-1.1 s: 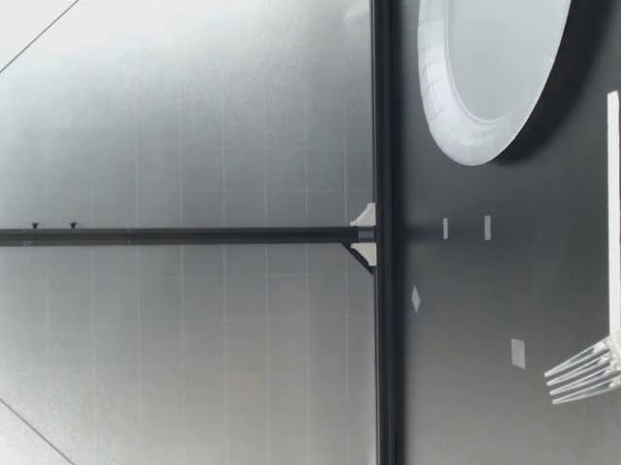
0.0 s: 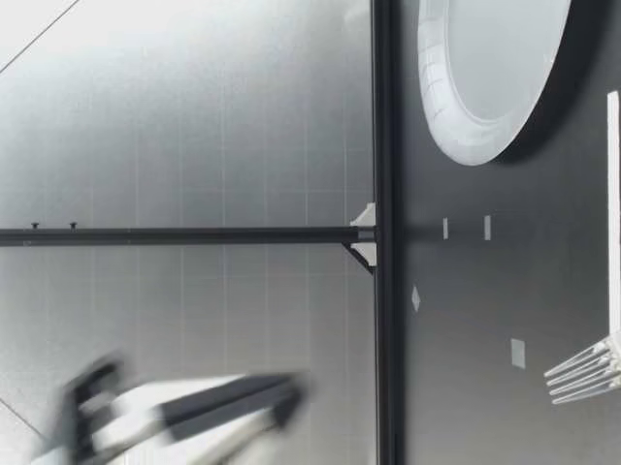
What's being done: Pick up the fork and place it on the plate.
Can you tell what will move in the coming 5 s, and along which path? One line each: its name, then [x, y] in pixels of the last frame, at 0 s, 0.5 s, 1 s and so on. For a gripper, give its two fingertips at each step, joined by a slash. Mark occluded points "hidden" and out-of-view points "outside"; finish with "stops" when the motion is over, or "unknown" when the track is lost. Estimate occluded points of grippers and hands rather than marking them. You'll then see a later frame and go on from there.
clear plastic fork: [597, 366] [597, 366] [597, 366] [597, 366] [597, 366] hidden [472, 328] [154, 263] [60, 294] [89, 243] [115, 217]
robot's left gripper: [240, 400]/[242, 404] [439, 299]/[516, 395] [510, 292]/[586, 372] [543, 283]/outside [567, 293]/outside [594, 308]/outside [547, 299]/[552, 303] [19, 249]/[18, 249] [14, 329]/[7, 330] [60, 254]/[53, 254] [86, 226]/[79, 226]
robot's right gripper: outside outside outside outside outside outside outside outside [10, 54]/outside [94, 125]/outside [111, 143]/outside

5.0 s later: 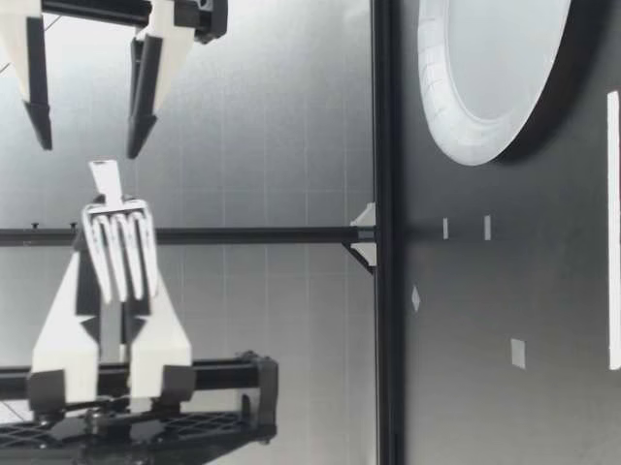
clear plastic fork: [115, 217] [124, 201] [115, 196] [82, 159] [86, 58] [246, 26] [411, 24] hidden hidden hidden hidden
robot's left gripper: [86, 226]/[79, 226] [92, 209]/[85, 209] [88, 206]/[57, 205] [172, 214]/[7, 206] [137, 327]/[47, 326] [158, 328]/[77, 325] [151, 327]/[75, 332] [130, 333]/[51, 352] [133, 339]/[53, 363] [146, 346]/[71, 372] [150, 347]/[76, 374]
robot's right gripper: [111, 143]/outside [116, 151]/[42, 146] [92, 153]/[74, 152] [99, 153]/[81, 152] outside outside outside outside outside outside outside

